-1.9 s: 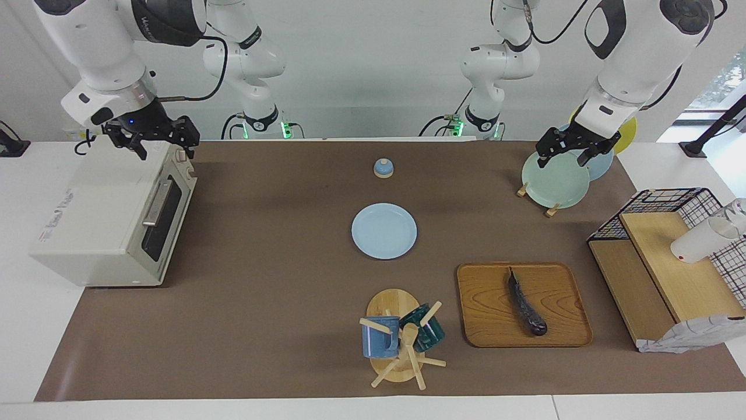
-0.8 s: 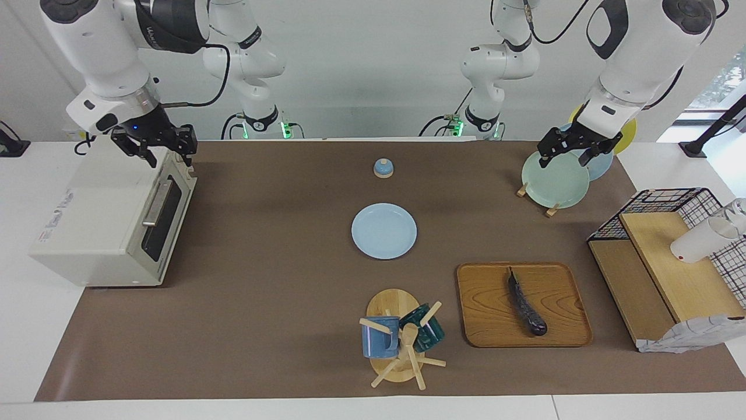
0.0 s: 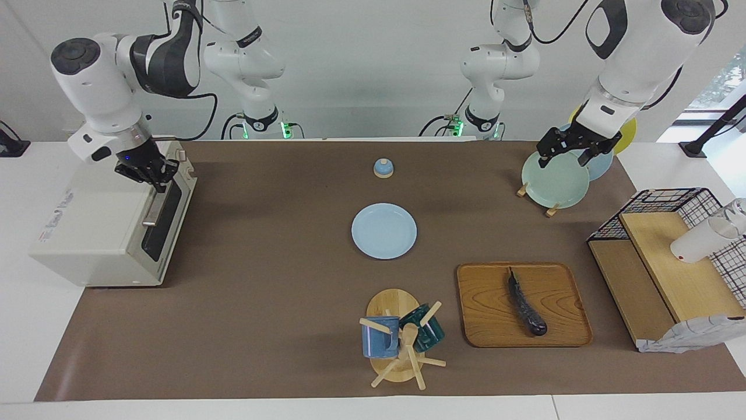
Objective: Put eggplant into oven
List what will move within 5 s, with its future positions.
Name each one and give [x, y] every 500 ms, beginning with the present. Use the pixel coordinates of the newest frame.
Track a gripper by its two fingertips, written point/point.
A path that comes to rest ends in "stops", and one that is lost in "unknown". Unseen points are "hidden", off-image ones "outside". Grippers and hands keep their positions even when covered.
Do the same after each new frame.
dark purple eggplant: [525, 304] [525, 304] [525, 304] [525, 304] [525, 304] [525, 304] [525, 304] [525, 304] [525, 304] [527, 304] [472, 255]
oven door with glass window: [164, 218] [164, 218] [175, 222] [187, 228] [198, 234] stops
robot's left gripper: [544, 164]/[582, 162] [546, 164]/[582, 162] [544, 165]/[581, 162] [544, 165]/[581, 162] [546, 177]/[583, 174] [531, 254]/[564, 251] [523, 291]/[555, 288] [508, 298]/[541, 297] [508, 299]/[537, 298] [517, 300]/[526, 299] [468, 249]/[478, 248]
robot's right gripper: [162, 190]/[162, 190] [162, 194]/[163, 194] [176, 197]/[176, 197] [219, 214]/[220, 214] [231, 224]/[232, 224] [243, 232]/[243, 232] [268, 230]/[269, 230] [258, 226]/[274, 225] [247, 212]/[270, 211] [215, 178]/[241, 179] [209, 175]/[237, 175]

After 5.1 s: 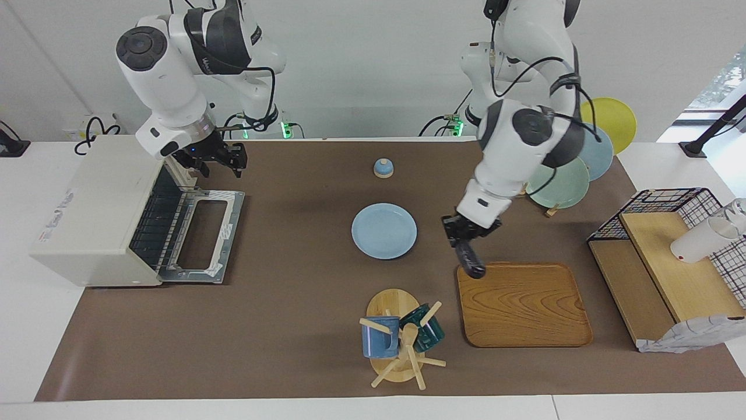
dark purple eggplant: [464, 249] [414, 235] [383, 228] [386, 229] [388, 230] [388, 230] [388, 230] [388, 230] [388, 230] [368, 234] [309, 223]
light blue plate: [384, 231] [384, 231] [384, 231] [384, 231] [384, 231] [384, 231] [384, 231] [384, 231] [384, 231] [367, 236] [308, 224]
robot's left gripper: [448, 243]/[458, 242] [386, 228]/[395, 228] [375, 226]/[387, 225] [395, 226]/[428, 224] [437, 227]/[471, 223] [461, 225]/[495, 221] [469, 227]/[503, 221] [514, 194]/[550, 192] [535, 160]/[573, 159] stops
robot's right gripper: [208, 175]/[238, 175] [203, 172]/[242, 172] [199, 173]/[238, 172] [199, 173]/[239, 172] [237, 186]/[276, 180] [345, 194]/[380, 188] [393, 217]/[424, 211] [402, 236]/[424, 230] [411, 233]/[417, 232] [397, 230]/[398, 230] [343, 221]/[344, 221]

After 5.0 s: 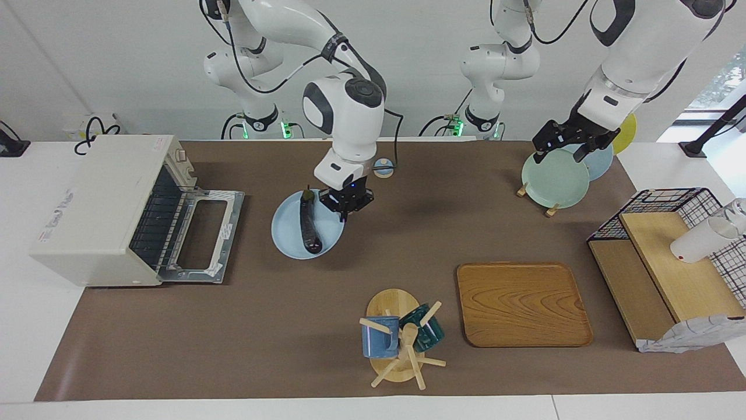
dark purple eggplant: [309, 223] [241, 230] [186, 229] [158, 221] [158, 217] [161, 219] [162, 219] [162, 219] [162, 219] [161, 219] [149, 219]
light blue plate: [308, 224] [242, 228] [190, 227] [164, 221] [163, 218] [164, 221] [164, 222] [164, 222] [164, 222] [164, 221] [153, 218]
oven door with glass window: [203, 236] [203, 236] [203, 236] [203, 236] [203, 236] [203, 236] [203, 236] [203, 236] [203, 236] [202, 235] [188, 228]
robot's left gripper: [539, 160]/[577, 158] [539, 160]/[577, 158] [545, 159]/[583, 157] [549, 153]/[587, 149] [549, 143]/[587, 140] [544, 148]/[581, 145] stops
robot's right gripper: [343, 221]/[344, 221] [281, 224]/[282, 224] [218, 223]/[219, 223] [193, 211]/[194, 211] [197, 213]/[199, 213] [180, 211]/[198, 208] [209, 214]/[231, 209] [251, 224]/[256, 223] [250, 236]/[250, 236] [237, 236]/[238, 236] [214, 222]/[215, 222]

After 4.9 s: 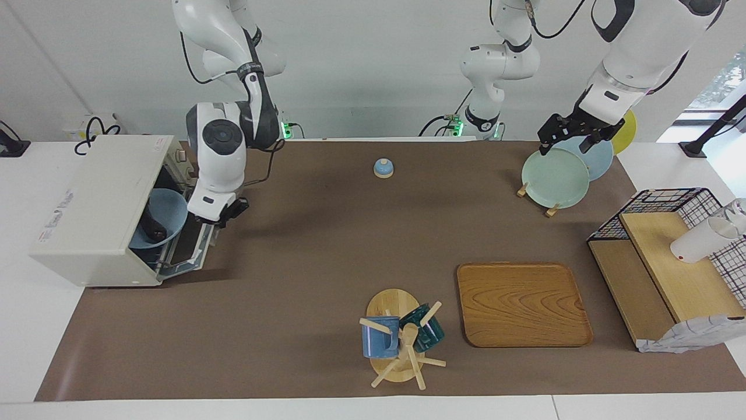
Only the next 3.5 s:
oven door with glass window: [191, 230] [166, 219] stops
robot's right gripper: [220, 225]/[220, 225] [166, 204]/[166, 204] [166, 173]/[188, 168] [169, 171]/[212, 165] [170, 169]/[213, 164] [167, 163]/[210, 160] [153, 160]/[196, 159] [155, 159]/[198, 158]

